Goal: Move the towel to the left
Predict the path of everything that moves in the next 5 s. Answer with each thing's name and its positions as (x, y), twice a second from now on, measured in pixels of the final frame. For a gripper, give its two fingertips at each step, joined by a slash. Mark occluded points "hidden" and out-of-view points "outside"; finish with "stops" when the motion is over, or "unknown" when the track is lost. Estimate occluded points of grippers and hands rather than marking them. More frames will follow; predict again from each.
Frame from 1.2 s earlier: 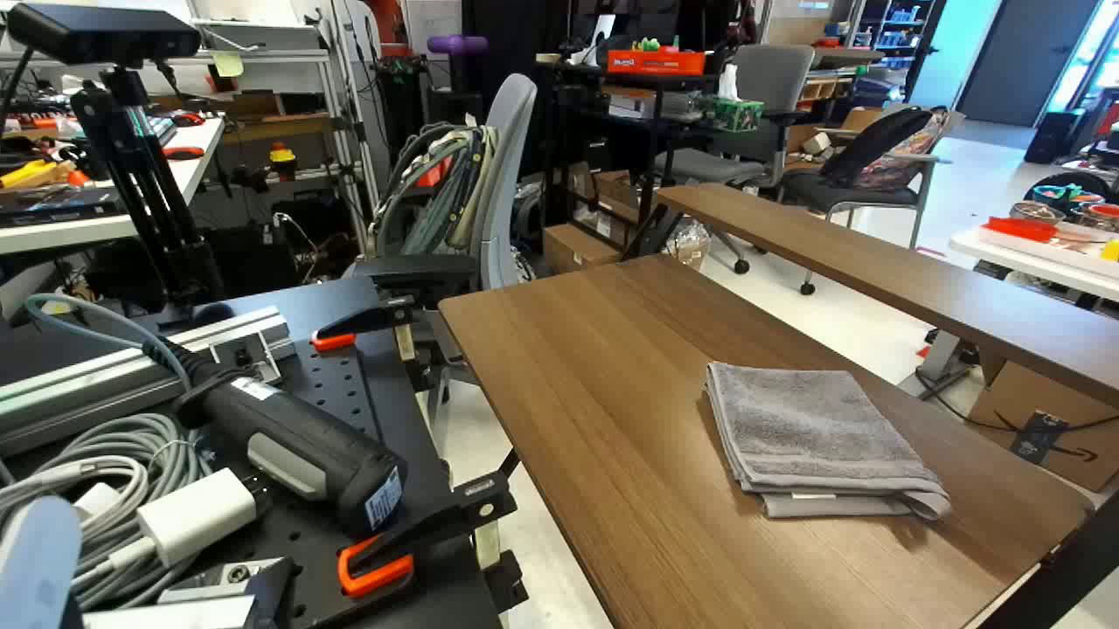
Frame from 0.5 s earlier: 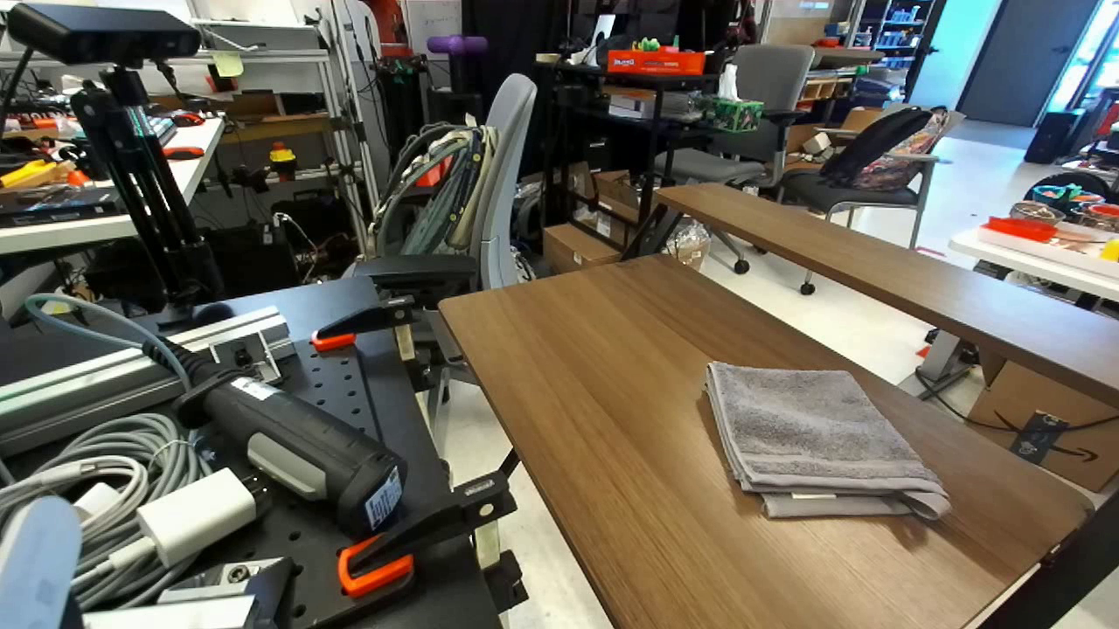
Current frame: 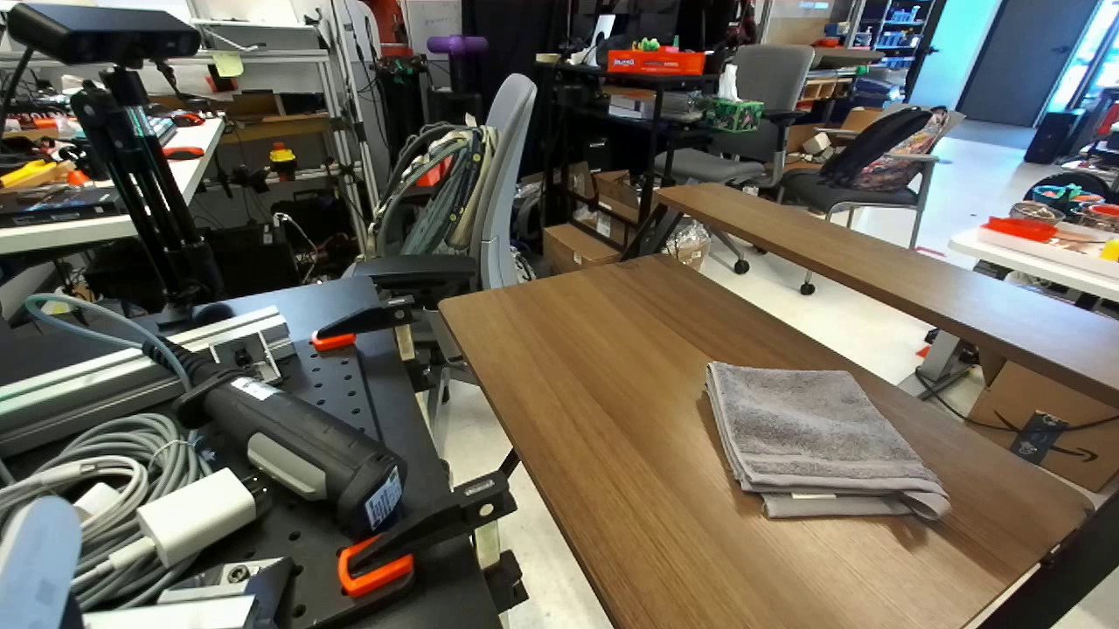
gray folded towel: (818, 440) (818, 440) (818, 440) (818, 440) (818, 440) (818, 440) (818, 440) (818, 440) (818, 440) (810, 435) (792, 424)
gripper: outside outside (668, 11)/(633, 20) (746, 143)/(700, 128) (786, 264)/(729, 231) (792, 347)/(735, 300) (789, 348)/(741, 298) (807, 369)/(775, 314) (830, 409)/(807, 350) (833, 441)/(812, 381) (809, 479)/(790, 418)

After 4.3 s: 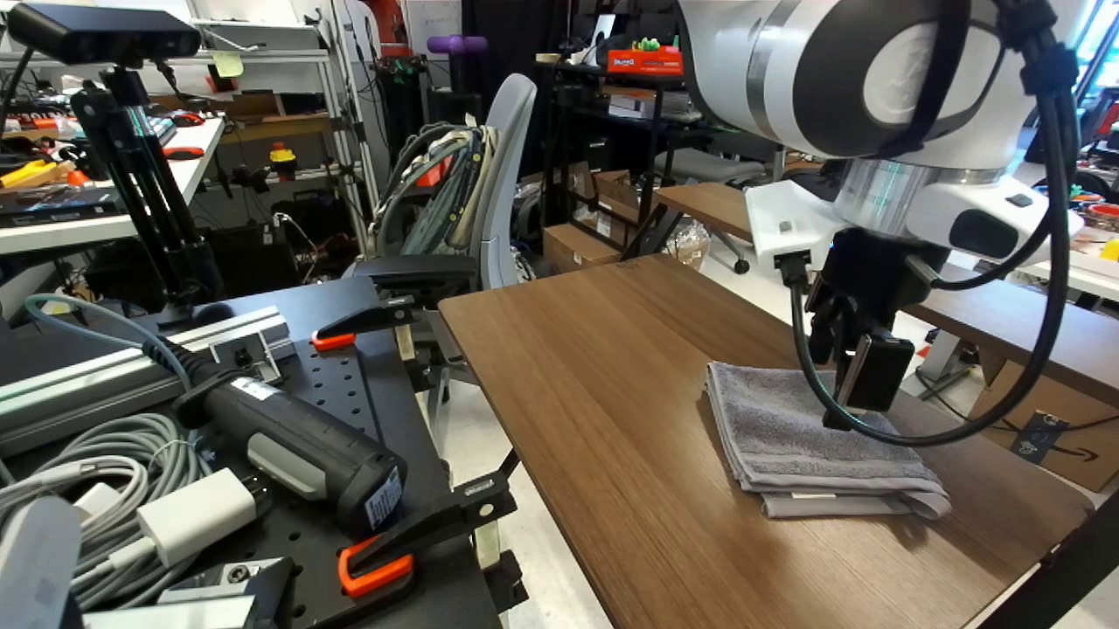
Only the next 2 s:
gray folded towel: (818, 440) (800, 429) (782, 418) (742, 393) (686, 357)
gripper: (835, 426)/(814, 366) (822, 463)/(802, 402) (797, 471)/(775, 414) (725, 428)/(702, 386) (676, 380)/(654, 350)

